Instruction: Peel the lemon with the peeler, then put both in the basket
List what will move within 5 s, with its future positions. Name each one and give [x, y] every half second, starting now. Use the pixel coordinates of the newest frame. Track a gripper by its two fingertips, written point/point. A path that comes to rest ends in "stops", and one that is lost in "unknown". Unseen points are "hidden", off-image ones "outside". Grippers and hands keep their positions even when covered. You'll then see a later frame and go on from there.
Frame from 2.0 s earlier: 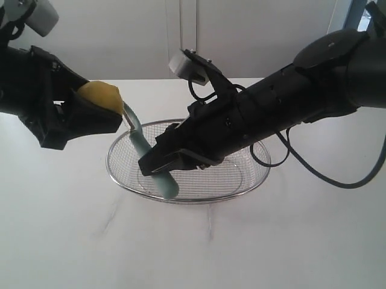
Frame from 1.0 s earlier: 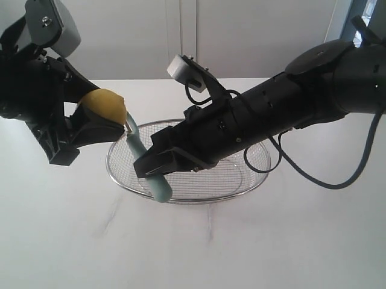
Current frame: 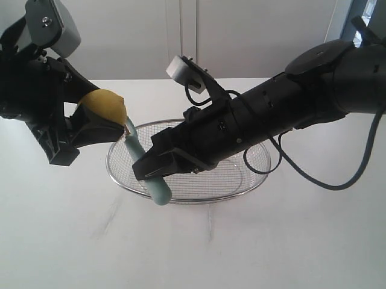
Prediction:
teal peeler: [142, 157] [144, 155] [145, 146] [147, 140] [148, 135] [163, 106] [207, 104] [190, 141] [170, 148] [154, 145] [145, 141]
robot's right gripper: [133, 174]/[145, 173] [135, 173]/[147, 172] [135, 162]/[147, 161] [141, 159]/[153, 157] [141, 158]/[154, 156] [151, 133]/[163, 131] [209, 111]/[222, 110] [189, 161]/[201, 160] [143, 166]/[155, 166] [138, 162]/[150, 163] [136, 158]/[148, 159]

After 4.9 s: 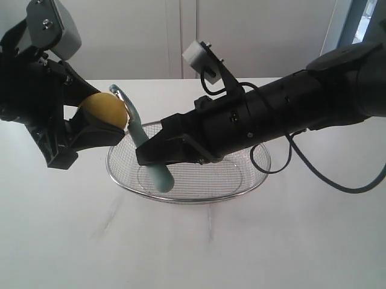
teal peeler: [144, 141] [150, 137] [152, 123] [179, 84] [204, 102] [186, 140] [140, 146] [138, 141] [142, 129] [152, 109] [187, 97]
robot's right gripper: [136, 158]/[148, 159] [139, 155]/[151, 157] [144, 142]/[155, 143] [167, 106]/[178, 108] [215, 110]/[228, 111] [181, 156]/[193, 158] [130, 161]/[143, 164] [128, 157]/[140, 159] [132, 153]/[145, 156] [138, 130]/[150, 133] [172, 98]/[184, 101]

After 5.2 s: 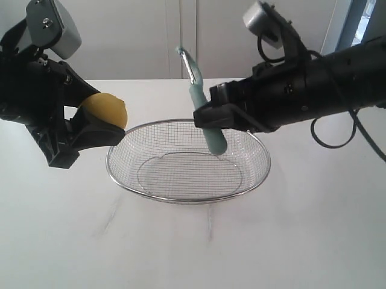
teal peeler: [202, 104] [169, 157] [151, 154] [140, 148] [150, 127] [209, 83] [248, 76] [247, 109] [235, 133] [218, 143] [226, 149]
robot's right gripper: [192, 118]/[205, 120] [162, 171]/[175, 173] [131, 167]/[143, 172] [130, 162]/[142, 167] [133, 152]/[145, 156] [190, 83]/[202, 86] [261, 98]/[276, 96] [242, 125]/[255, 124] [231, 147]/[242, 145] [219, 159]/[229, 153] [228, 166]/[239, 158]

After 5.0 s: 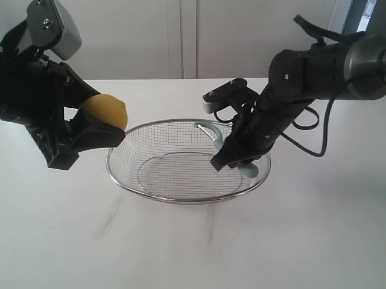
yellow lemon: [104, 113] [104, 113] [105, 114] [105, 114] [105, 114] [117, 103] [138, 134] [162, 160] [163, 164] [165, 166] [170, 169]
teal peeler: [226, 149] [226, 160] [210, 163] [194, 166] [188, 167] [188, 167] [188, 167] [188, 167] [188, 167] [189, 167] [193, 167]
robot's left gripper: [104, 106]/[122, 138] [104, 106]/[122, 138] [104, 106]/[122, 138] [104, 106]/[122, 139] [104, 107]/[123, 139] [112, 99]/[135, 124] [136, 132]/[159, 144] [159, 161]/[180, 176] [160, 160]/[179, 177] [159, 158]/[181, 179] [158, 135]/[178, 155]
robot's right gripper: [228, 166]/[239, 158] [227, 176]/[237, 169] [225, 178]/[237, 170] [222, 151]/[235, 143] [259, 108]/[259, 107] [295, 113]/[295, 113] [296, 118]/[296, 118] [294, 124]/[294, 124] stops

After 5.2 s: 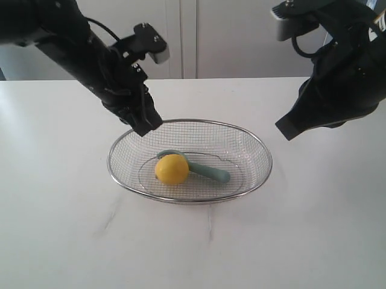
robot's left gripper: [152, 118]/[161, 130] [91, 97]/[93, 99] outside outside outside outside outside outside outside outside outside
robot's right gripper: [294, 124]/[294, 124] [294, 124]/[294, 124] [294, 124]/[294, 124] [292, 125]/[292, 125] [302, 91]/[302, 91] outside outside stops

